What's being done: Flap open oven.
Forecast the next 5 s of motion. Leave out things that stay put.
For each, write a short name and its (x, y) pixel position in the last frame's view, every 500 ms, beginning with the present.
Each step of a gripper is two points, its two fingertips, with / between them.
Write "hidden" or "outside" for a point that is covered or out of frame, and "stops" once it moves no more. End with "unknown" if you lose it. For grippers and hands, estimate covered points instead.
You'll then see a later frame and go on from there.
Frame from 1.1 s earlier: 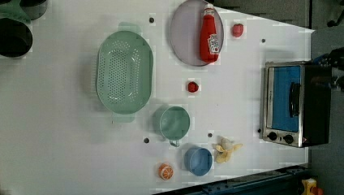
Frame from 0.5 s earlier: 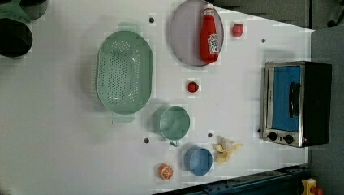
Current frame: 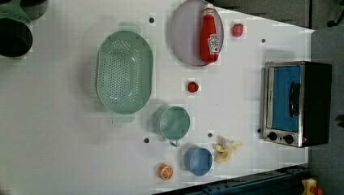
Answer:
blue toaster oven door: (285, 99) (285, 99) (285, 99) (285, 99) (285, 99) (285, 99) (285, 99) (283, 99) (280, 99) (273, 98) (261, 98)
robot gripper: (336, 118)/(338, 124) (317, 123)/(318, 127) (321, 115)/(322, 118) (320, 108)/(320, 112) (306, 102)/(307, 106) (298, 101)/(299, 105) (295, 101)/(296, 105) (288, 100)/(289, 104) (280, 99)/(280, 103) (266, 98)/(266, 102) (247, 98)/(248, 102)

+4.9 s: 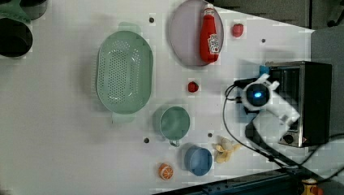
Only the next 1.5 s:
robot gripper: (248, 98)/(249, 102) (243, 98)/(244, 102) (235, 92)/(236, 97) (239, 84)/(241, 88)

